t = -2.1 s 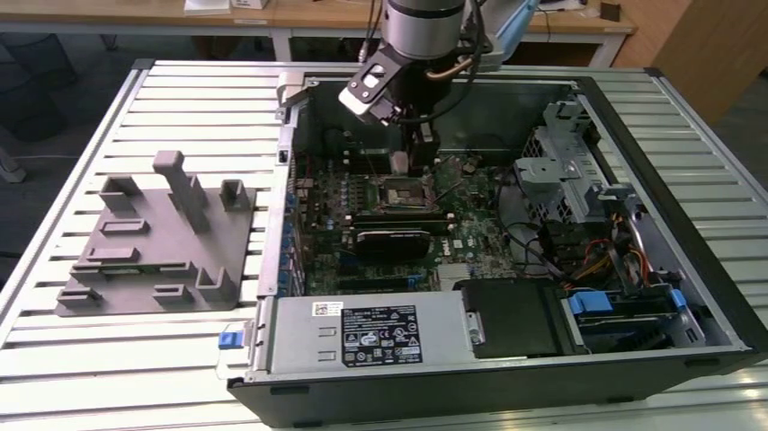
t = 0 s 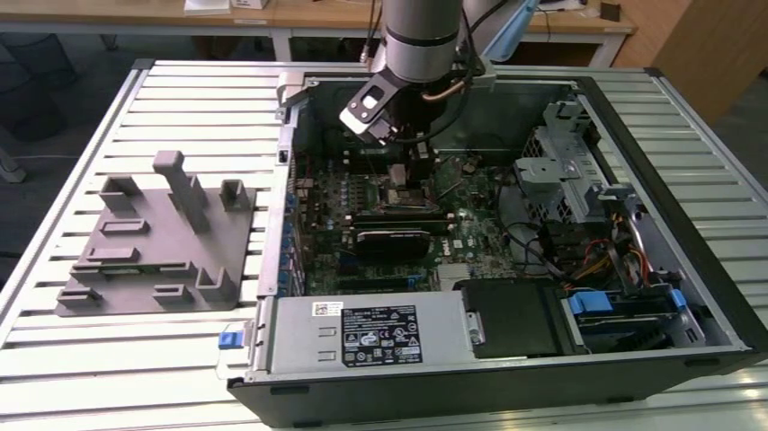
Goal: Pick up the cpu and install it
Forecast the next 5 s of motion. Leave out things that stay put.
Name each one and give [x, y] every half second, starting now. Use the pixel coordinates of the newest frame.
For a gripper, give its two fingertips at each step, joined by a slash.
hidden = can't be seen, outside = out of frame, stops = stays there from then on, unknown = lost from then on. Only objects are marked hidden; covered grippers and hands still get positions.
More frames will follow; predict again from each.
silver square CPU: [406, 175] [406, 178] [405, 181] [405, 183] [404, 186] stops
gripper: [410, 192]/[406, 170] [410, 194]/[405, 173] [409, 197]/[405, 176] [408, 199]/[404, 179] [408, 201]/[404, 180] [407, 203]/[404, 182] stops

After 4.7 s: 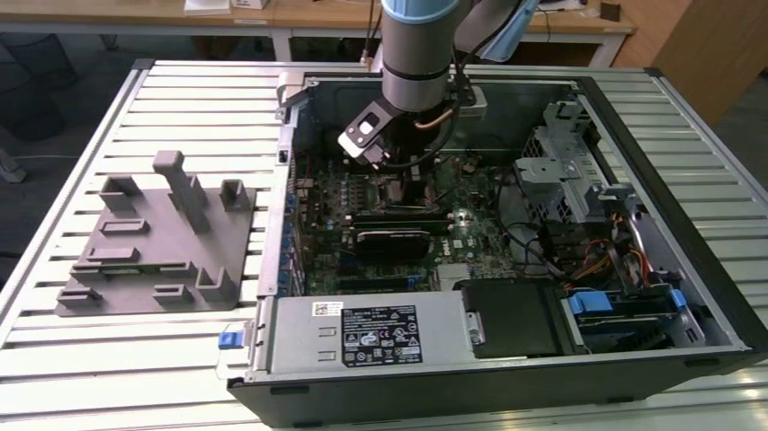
gripper: [406, 208]/[403, 187] [406, 208]/[403, 187] [406, 209]/[403, 185] [407, 209]/[403, 184] [407, 205]/[403, 183] [406, 200]/[404, 188] [406, 197]/[405, 188] [406, 195]/[405, 186] [406, 189]/[406, 188] stops

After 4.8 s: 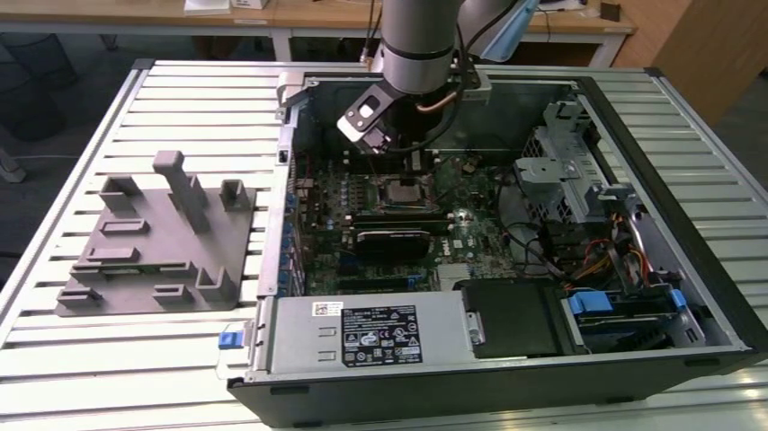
gripper: [406, 188]/[406, 188] [406, 187]/[406, 187] [406, 185]/[406, 185] [407, 182]/[407, 181] [408, 177]/[408, 177] [409, 170]/[409, 170] [409, 173]/[409, 173] [413, 175]/[413, 175] [422, 174]/[422, 174] [424, 170]/[424, 170] [435, 170]/[435, 170]

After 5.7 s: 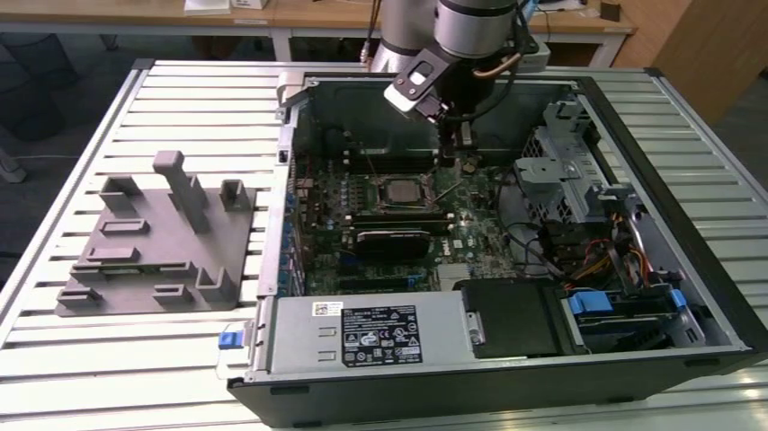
metal CPU socket retention bracket: [448, 180] [448, 180] [448, 180] [448, 180] [448, 180] [448, 180] [443, 179] [435, 179] [427, 179] [419, 179] [411, 181]
gripper: [444, 170]/[444, 170] [448, 170]/[448, 170] [452, 169]/[452, 169] [457, 168]/[457, 167] [462, 167]/[462, 167] [467, 167]/[467, 167] [467, 171]/[467, 170] [465, 174]/[465, 174] [453, 175]/[453, 175] [438, 175]/[437, 175] [426, 177]/[426, 177]

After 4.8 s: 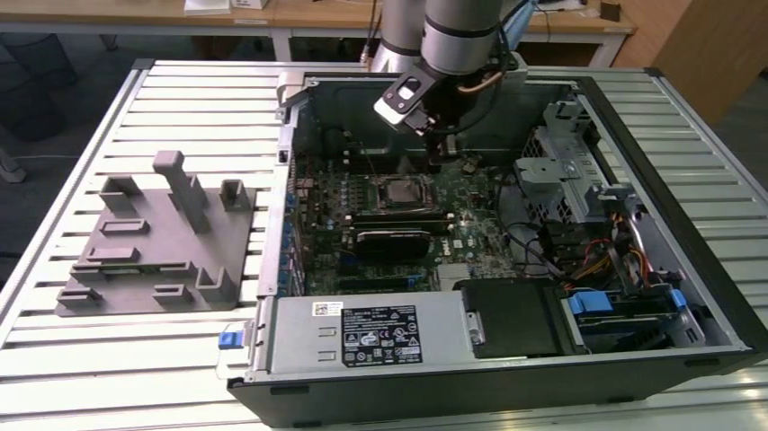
metal CPU socket retention bracket: [414, 178] [407, 186] stops
gripper: [430, 176]/[430, 176] [419, 179]/[419, 179] [406, 183]/[406, 182] [398, 186]/[398, 185] [391, 188]/[391, 188] [391, 191]/[391, 191] [390, 194]/[390, 194] [391, 196]/[391, 195] [395, 195]/[395, 195] [395, 192]/[395, 192] [396, 187]/[396, 187]

